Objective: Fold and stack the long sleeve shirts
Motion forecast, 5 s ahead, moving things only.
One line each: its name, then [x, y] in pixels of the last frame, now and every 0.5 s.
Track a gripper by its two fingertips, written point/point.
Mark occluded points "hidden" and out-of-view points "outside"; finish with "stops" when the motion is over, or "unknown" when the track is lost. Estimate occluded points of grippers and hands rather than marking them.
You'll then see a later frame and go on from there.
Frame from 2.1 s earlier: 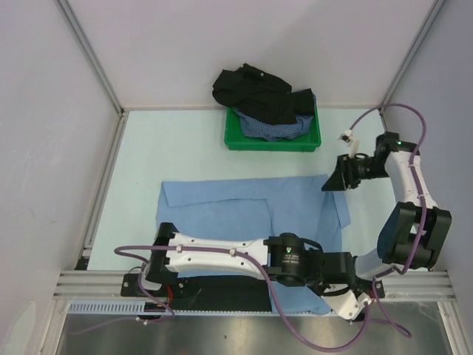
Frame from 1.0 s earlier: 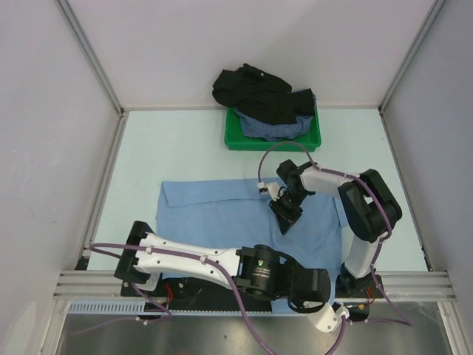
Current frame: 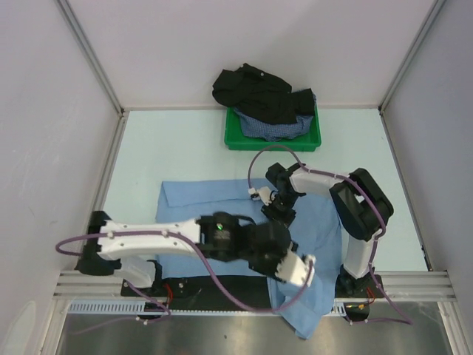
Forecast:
robot's left gripper: [280, 250]/[275, 266] [274, 253]/[266, 280] [294, 299]/[290, 305] [306, 199]/[306, 199] [281, 162]/[281, 162] [286, 168]/[287, 168] [286, 176]/[286, 177] [241, 180]/[254, 202] [263, 203]/[274, 229] [278, 197]/[290, 213] [276, 209]/[276, 209]
robot's right gripper: [278, 238]/[280, 236] [281, 220]/[284, 217] [311, 204]/[318, 202] [313, 183]/[323, 180] [313, 153]/[323, 149] [316, 182]/[327, 156] [306, 168]/[307, 164] [314, 153]/[314, 153] [324, 157]/[324, 157] [332, 157]/[332, 157] [336, 159]/[336, 159]

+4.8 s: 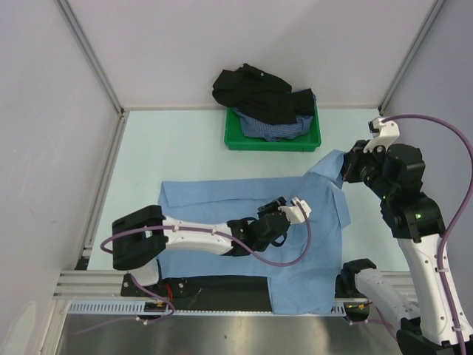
robot's left gripper: [276, 201]/[281, 207] [282, 228]/[282, 228] [257, 214]/[256, 240] [203, 179]/[222, 195] [200, 194]/[216, 204] [207, 196]/[220, 203] [213, 200]/[214, 200] [195, 195]/[195, 195] [182, 191]/[192, 194] [168, 175]/[178, 184] [163, 183]/[167, 186]
robot's right gripper: [336, 157]/[336, 157] [333, 161]/[333, 161] [322, 180]/[322, 180] [266, 200]/[266, 199] [260, 186]/[275, 176] [298, 206]/[310, 201] [303, 210]/[313, 208] [304, 204]/[313, 202] [311, 186]/[319, 182] [322, 176]/[332, 172] [320, 177]/[323, 176]

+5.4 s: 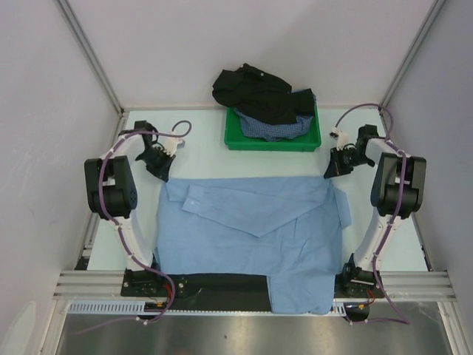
light blue long sleeve shirt: [259, 234] [260, 222] [262, 210] [262, 207] [262, 207] [262, 207] [262, 206] [262, 205] [260, 201] [259, 192] [260, 187]
robot's left gripper: [168, 180]/[168, 180] [172, 157]/[173, 157] [161, 179]/[171, 195] [172, 220]/[175, 244] [170, 225]/[171, 249] [171, 223]/[174, 247] [162, 219]/[170, 240] [173, 228]/[172, 248] [175, 239]/[175, 239] [175, 203]/[175, 203] [178, 181]/[178, 181]
robot's right gripper: [325, 176]/[325, 176] [330, 153]/[332, 153] [342, 196]/[356, 178] [327, 256]/[326, 234] [330, 262]/[326, 240] [313, 272]/[304, 251] [302, 277]/[298, 270] [295, 254]/[295, 254] [302, 241]/[302, 241] [304, 194]/[304, 194] [299, 166]/[299, 166]

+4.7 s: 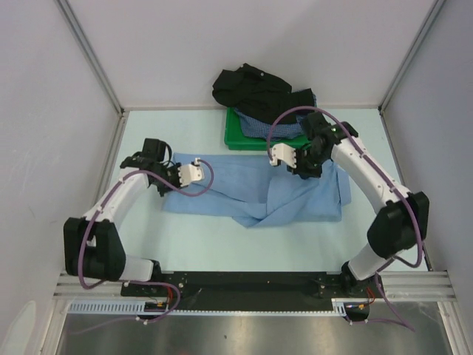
robot's left gripper: [176, 189]/[176, 189] [178, 178]/[180, 182] [189, 189]/[193, 204] [185, 192]/[194, 204] [184, 195]/[193, 208] [203, 185]/[210, 204] [228, 163]/[235, 178] [248, 172]/[248, 172] [248, 97]/[248, 97] [232, 150]/[232, 150] [200, 186]/[200, 186]
robot's right gripper: [303, 178]/[303, 178] [298, 174]/[298, 159] [312, 190]/[319, 175] [259, 230]/[256, 214] [256, 215]/[256, 215] [266, 175]/[266, 175] [264, 176]/[264, 176] [265, 171]/[265, 171] [309, 163]/[316, 159] [312, 191]/[315, 191] [316, 198]/[318, 198]

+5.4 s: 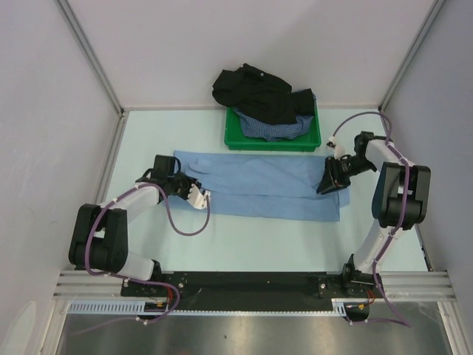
light blue long sleeve shirt: [259, 186] [259, 186] [259, 186] [260, 185] [260, 186] [273, 191] [284, 194] [284, 194] [301, 195] [323, 197] [323, 197]
robot's left gripper: [194, 179]/[193, 182] [179, 162]/[180, 176] [174, 176]/[178, 188] [183, 198]/[184, 214] [188, 199]/[188, 201] [220, 230]/[220, 230] [206, 229]/[199, 251] [205, 195]/[208, 217] [202, 183]/[209, 206] [212, 175]/[219, 196] [232, 161]/[230, 186]
robot's right gripper: [317, 192]/[321, 193] [317, 187]/[326, 185] [318, 189]/[319, 189] [330, 185]/[339, 185] [338, 202]/[339, 202] [353, 194]/[353, 194] [362, 192]/[372, 195] [362, 200]/[362, 201] [378, 173]/[378, 173] [381, 138]/[394, 137] [363, 116]/[390, 110]

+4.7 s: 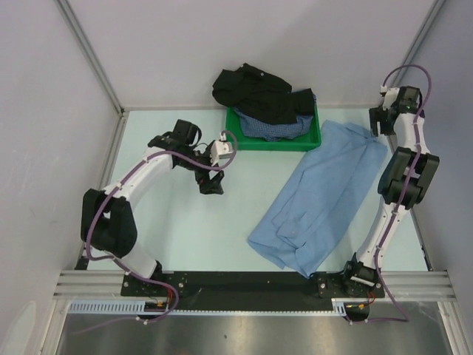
light blue long sleeve shirt: [323, 197] [323, 197] [323, 197] [323, 197] [323, 197] [323, 197] [323, 197] [323, 197] [323, 196] [327, 191] [333, 181]
robot's left gripper: [220, 171]/[223, 192] [242, 174]/[234, 200] [247, 228]/[230, 246] [265, 209]/[255, 229] [253, 221]/[253, 234] [244, 235]/[246, 245] [247, 234]/[251, 242] [247, 242]/[250, 245] [255, 243]/[255, 243] [270, 229]/[270, 229] [300, 194]/[300, 194]
robot's right gripper: [375, 135]/[397, 132] [305, 152]/[323, 133] [298, 262]/[295, 241] [343, 197]/[354, 193] [350, 197]/[358, 199] [312, 262]/[309, 247] [316, 281]/[309, 273] [308, 274]/[307, 273] [301, 265]/[301, 265] [303, 246]/[303, 246] [330, 213]/[330, 213]

